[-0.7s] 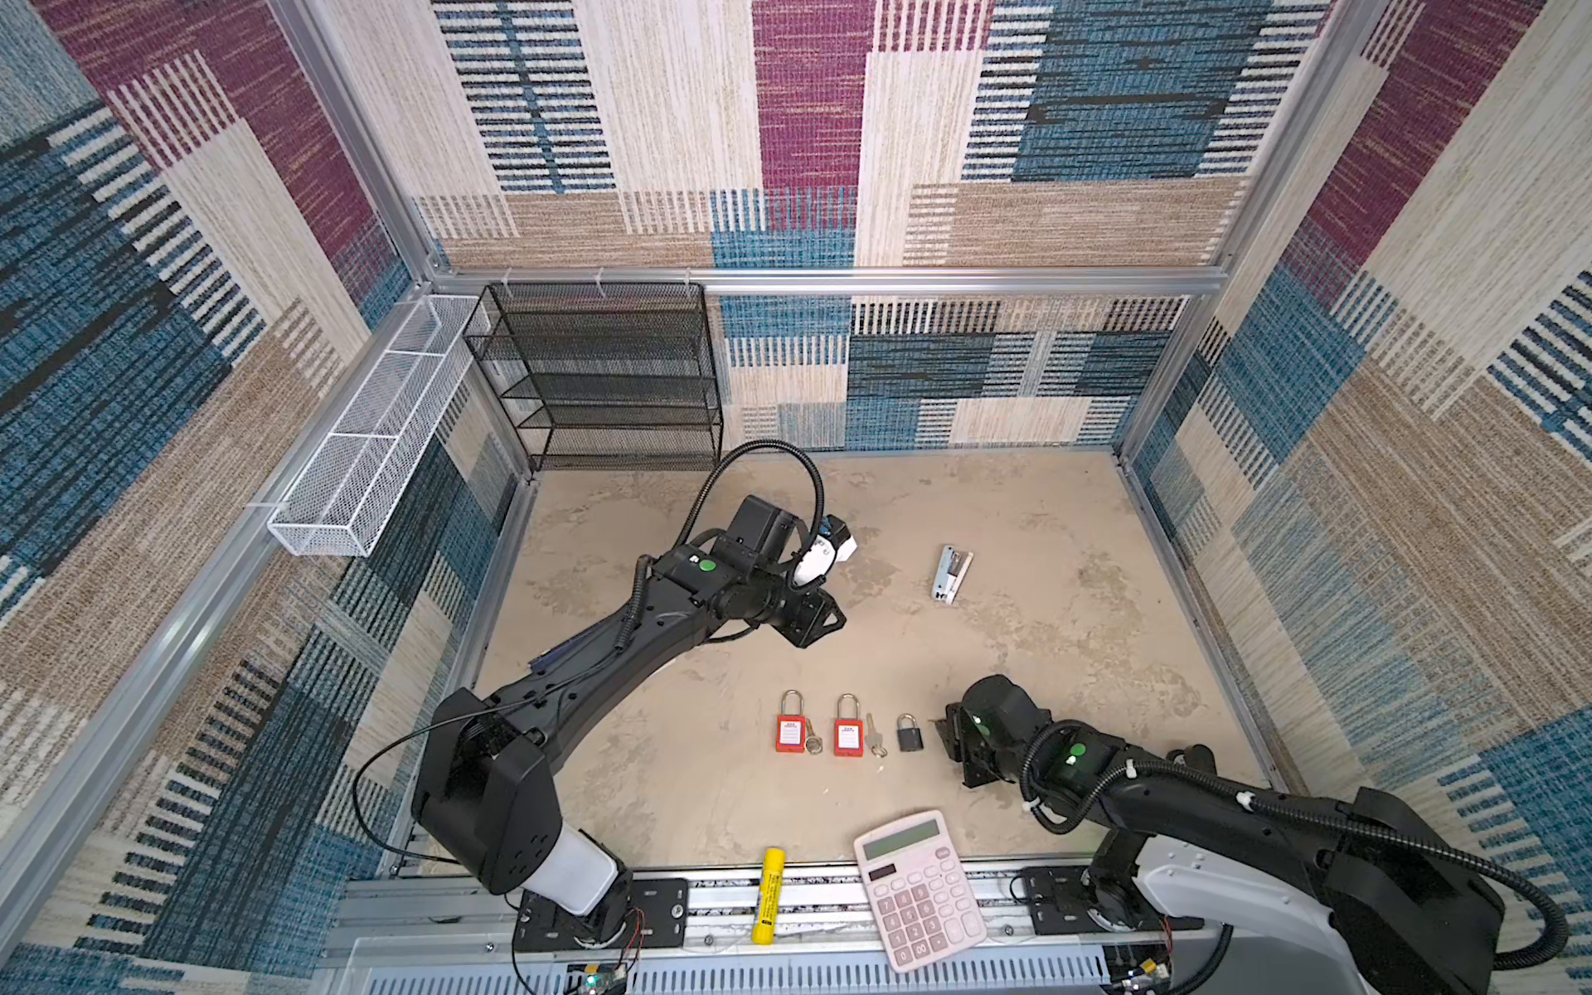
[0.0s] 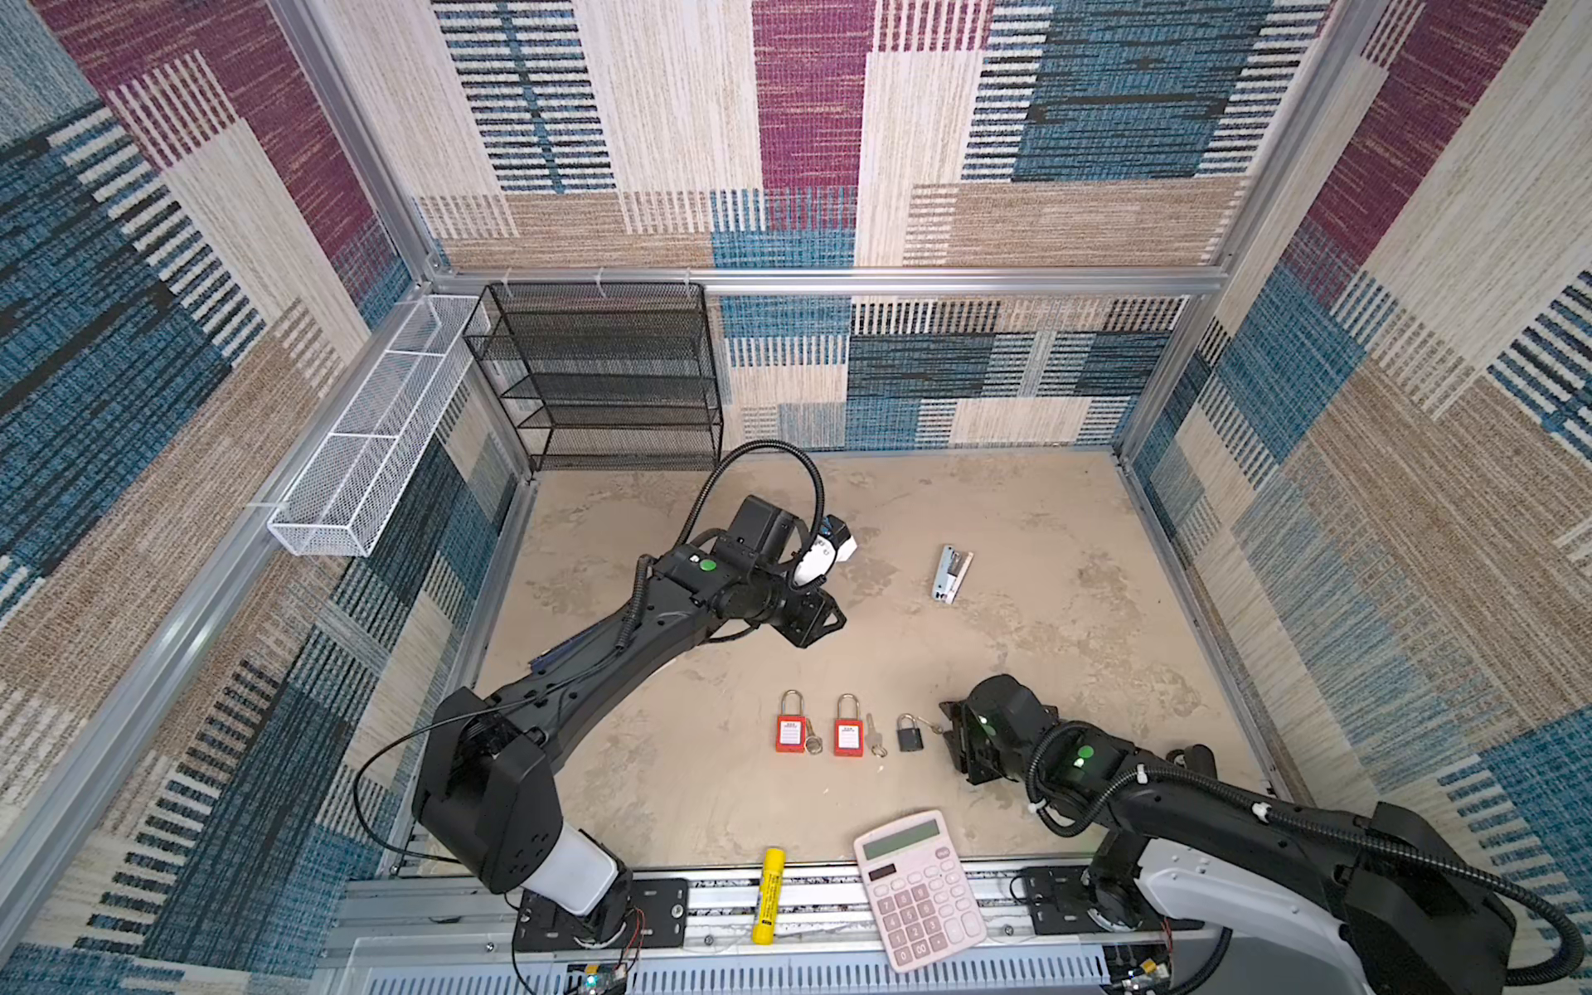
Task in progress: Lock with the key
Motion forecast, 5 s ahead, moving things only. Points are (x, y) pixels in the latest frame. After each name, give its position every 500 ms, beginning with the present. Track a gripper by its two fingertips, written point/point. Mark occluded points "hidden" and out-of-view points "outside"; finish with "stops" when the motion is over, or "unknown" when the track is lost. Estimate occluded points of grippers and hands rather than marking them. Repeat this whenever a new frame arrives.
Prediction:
robot's left gripper: (830, 613)/(843, 623) (830, 613)/(843, 623) (828, 615)/(841, 625) (827, 616)/(841, 626) (827, 616)/(841, 626) (829, 615)/(842, 625) (829, 616)/(842, 625) (829, 616)/(842, 626) (827, 613)/(843, 625) (733, 569)/(794, 597) (618, 604)/(692, 613)
robot's right gripper: (944, 705)/(947, 734) (940, 681)/(944, 709) (931, 678)/(937, 709) (932, 691)/(939, 723) (934, 699)/(941, 729) (927, 701)/(933, 731) (939, 710)/(944, 740) (932, 706)/(937, 735) (939, 653)/(947, 704) (1010, 561)/(1051, 602) (1071, 587)/(1135, 626)

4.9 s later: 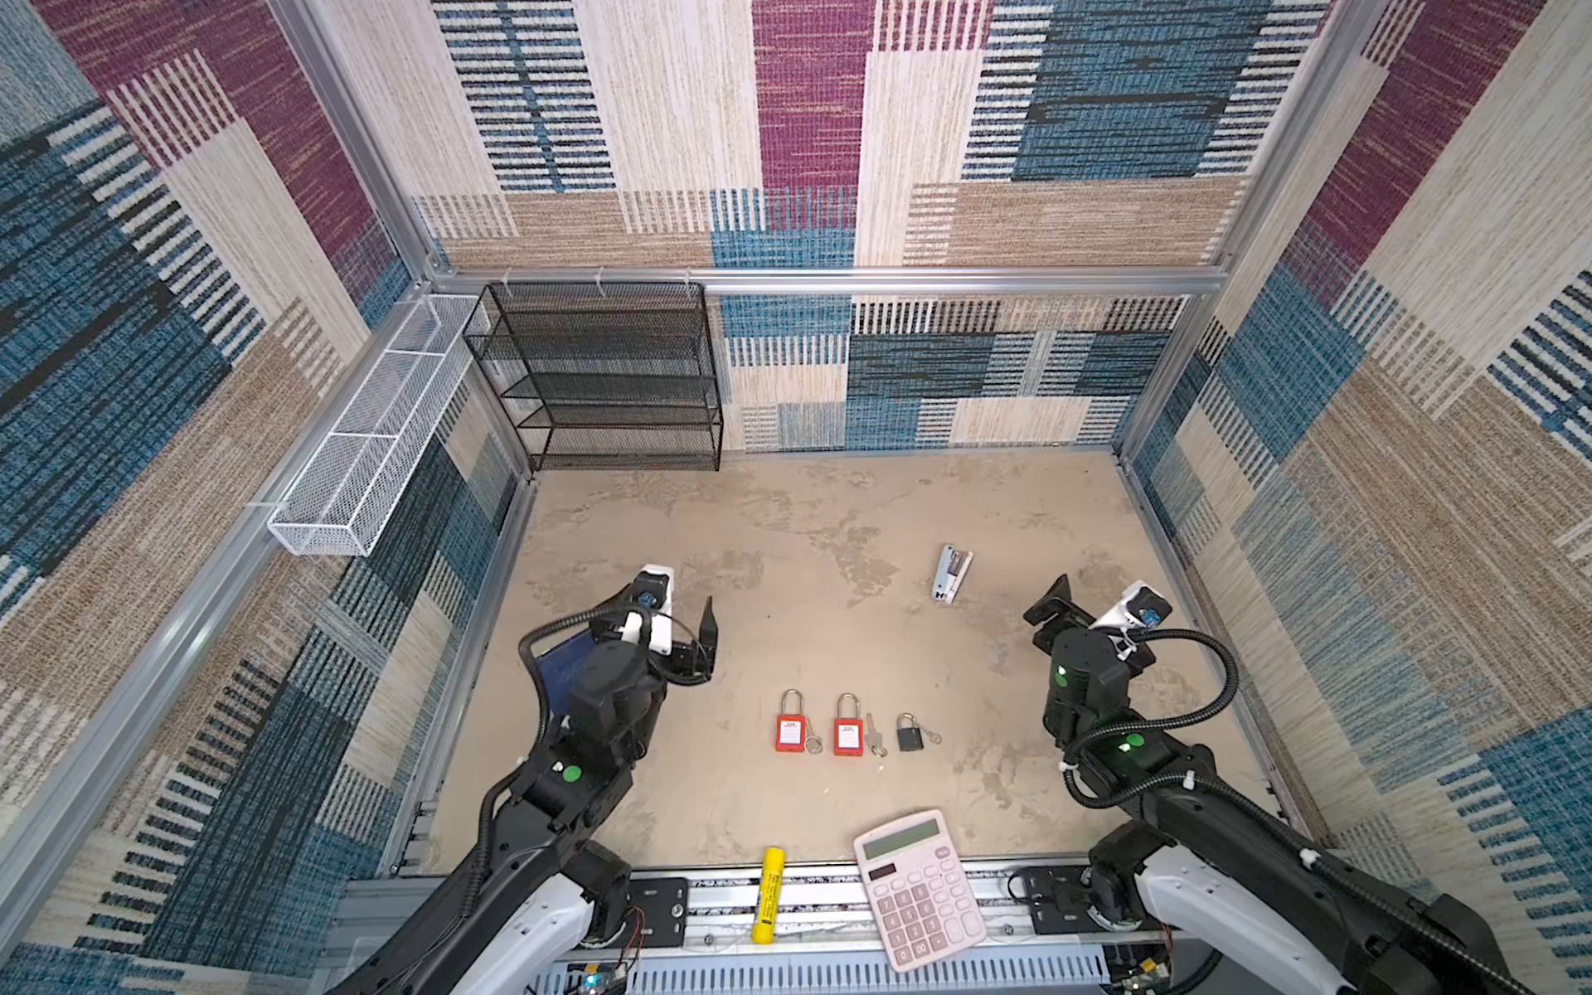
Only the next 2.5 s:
robot's left gripper: (635, 586)/(709, 599) (591, 626)/(662, 626) (583, 631)/(649, 622) (614, 612)/(677, 615) (614, 593)/(677, 597) (587, 601)/(648, 593)
robot's right gripper: (1061, 579)/(1122, 620) (1080, 588)/(1146, 623) (1071, 573)/(1137, 600) (1041, 576)/(1109, 586) (1034, 573)/(1101, 578) (1031, 576)/(1097, 581)

